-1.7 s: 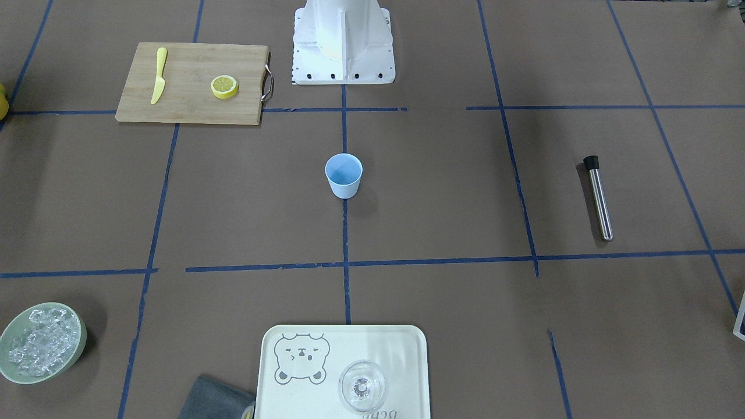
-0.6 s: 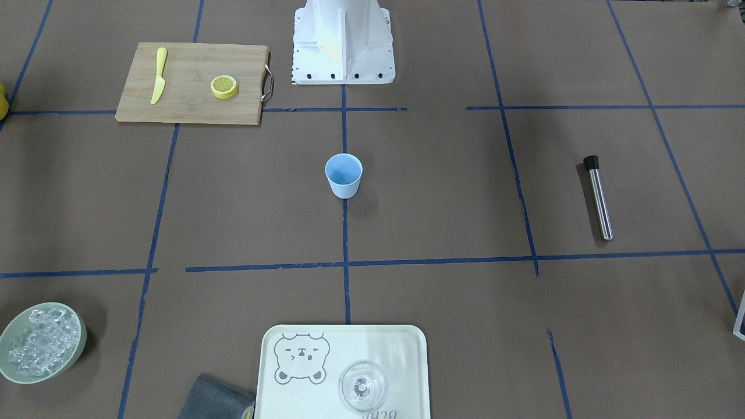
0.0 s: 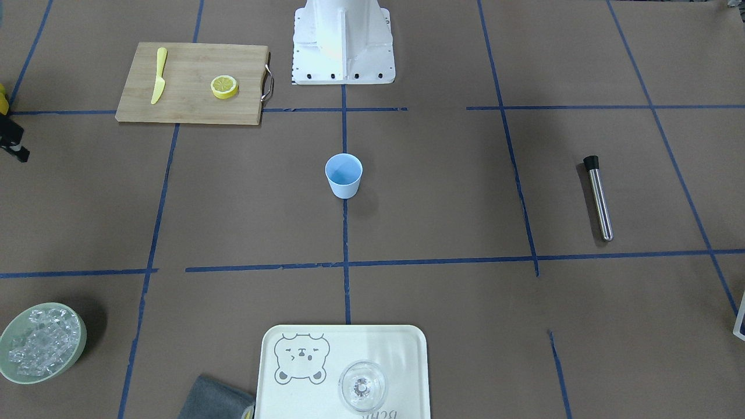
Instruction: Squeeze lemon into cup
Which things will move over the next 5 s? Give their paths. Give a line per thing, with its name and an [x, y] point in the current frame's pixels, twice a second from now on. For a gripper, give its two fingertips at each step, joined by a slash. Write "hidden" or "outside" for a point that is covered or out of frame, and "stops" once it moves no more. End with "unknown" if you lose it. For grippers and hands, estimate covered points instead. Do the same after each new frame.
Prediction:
robot's left gripper: outside outside/[719, 165] stops
robot's right gripper: [27, 158]/outside [119, 137]/[76, 138] [180, 102]/[136, 103] [229, 87]/[190, 89] [243, 84]/[206, 85] [246, 90]/[210, 91] [244, 91]/[209, 92] [245, 89]/[209, 90] [241, 91]/[215, 91] [238, 90]/[215, 91] [231, 84]/[208, 85]

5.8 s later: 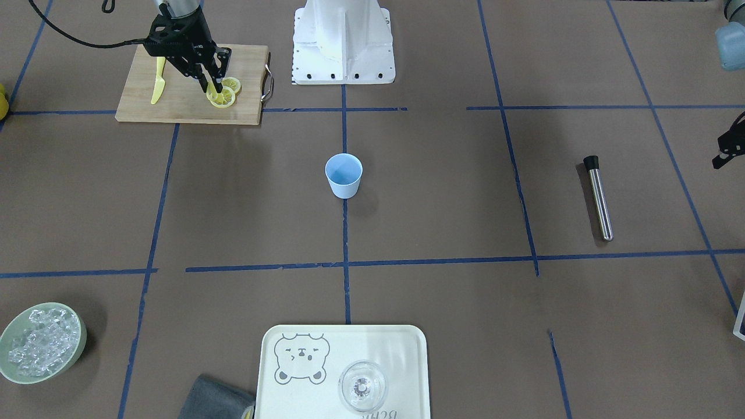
lemon slice: [214, 91] [238, 97] [261, 102] [286, 113] [320, 146] [346, 173] [339, 172] [340, 176] stops
robot's left gripper: outside/[717, 166] outside/[717, 166] outside/[717, 166] outside/[717, 166] outside/[717, 167] outside/[717, 167] outside/[717, 167] outside/[717, 167] outside/[717, 167] outside/[710, 175] [681, 191]/[637, 183]
robot's right gripper: [220, 91]/[208, 91] [227, 93]/[215, 93] [243, 95]/[231, 95] [295, 113]/[282, 112] [338, 159]/[323, 157] [356, 178]/[342, 176] [348, 177]/[333, 175] [351, 173]/[326, 169] [355, 168]/[324, 163] [332, 157]/[289, 152] [257, 171]/[208, 170]

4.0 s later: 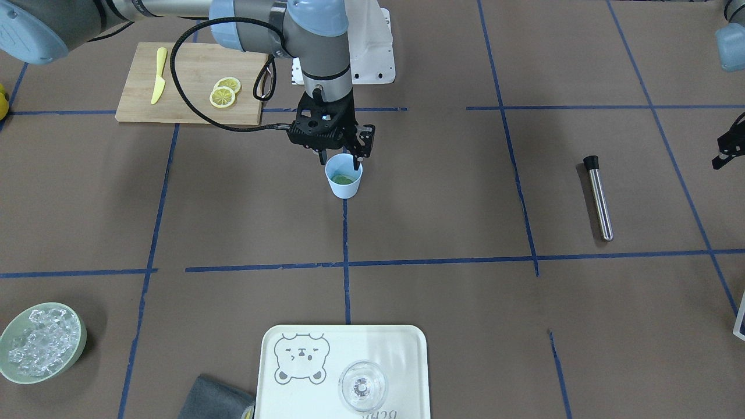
steel muddler with black tip: [598, 198] [598, 198] [598, 198] [598, 198] [598, 198] [598, 198] [598, 198] [598, 198] [600, 199] [607, 204] [623, 215]
robot's left gripper: outside/[717, 167] outside/[712, 173] [686, 191]/[642, 183] [649, 195]/[610, 189] [628, 207]/[589, 202] [621, 210]/[582, 207] [622, 210]/[583, 207] [619, 210]/[585, 208] [605, 211]/[594, 210] [612, 217]/[599, 215] [636, 230]/[620, 229]
robot's right gripper: [355, 169]/[325, 164] [337, 158]/[294, 153] [264, 169]/[215, 168] [184, 189]/[130, 193] [150, 191]/[95, 198] [148, 192]/[93, 198] [148, 192]/[93, 198] [146, 192]/[91, 199] [144, 193]/[89, 199] stops

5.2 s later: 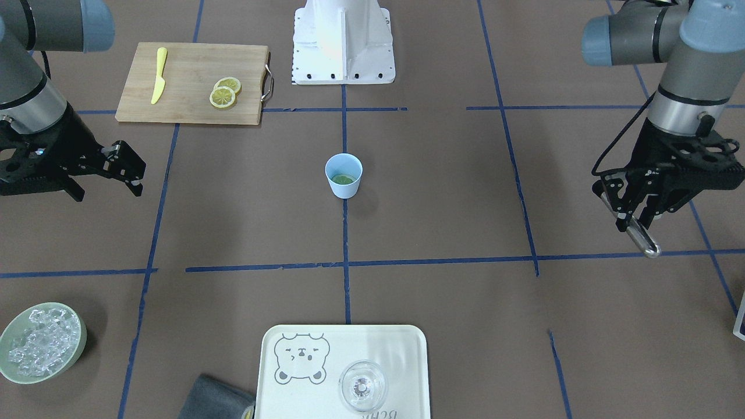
steel muddler with black tip: [629, 219] [573, 196] [518, 174] [467, 153] [431, 145] [396, 136] [363, 129] [355, 142] [347, 156] [344, 160] [341, 159]
robot's left gripper: [638, 230]/[620, 229] [577, 210]/[557, 207] [514, 183]/[495, 179] [469, 156]/[450, 152] [419, 129]/[401, 123] [388, 116]/[371, 111] [369, 130]/[353, 126] [355, 145]/[340, 141] [351, 156]/[337, 152] [348, 163]/[334, 159] [346, 163]/[333, 158]
robot's right gripper: [139, 193]/[84, 198] [137, 192]/[84, 197] [100, 192]/[45, 196] outside outside outside stops

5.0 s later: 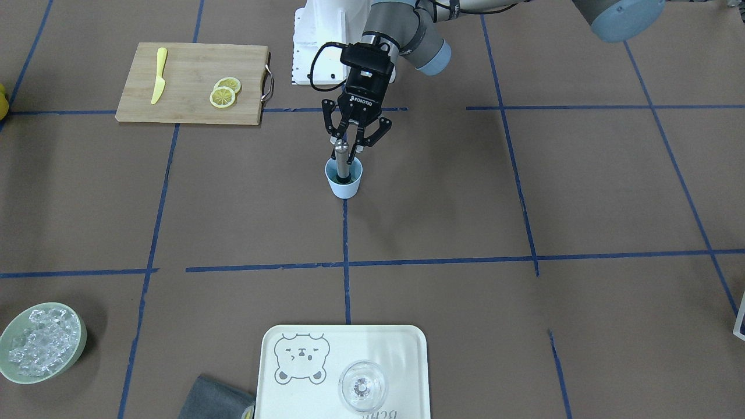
steel muddler with black tip: [342, 162] [331, 131] [336, 117] [382, 142] [428, 162] [474, 171] [520, 179] [558, 187] [567, 191] [576, 194] hidden
robot's left gripper: [346, 163]/[333, 158] [335, 133]/[321, 127] [328, 115]/[314, 107] [371, 156]/[358, 147] [436, 171]/[423, 164] [478, 176]/[465, 173] [521, 174]/[508, 173] [571, 194]/[557, 195] [582, 198]/[569, 200] [585, 199]/[572, 202] [590, 201]/[565, 206]

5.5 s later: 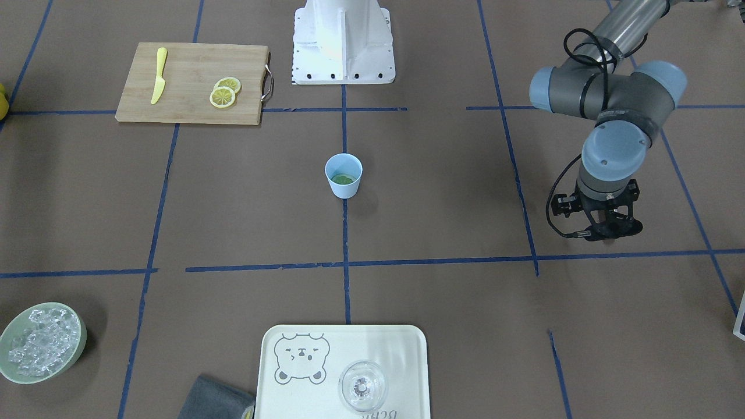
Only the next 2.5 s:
robot's left gripper: [612, 206]/[568, 213] [682, 219]/[629, 220] outside/[729, 199] outside outside outside

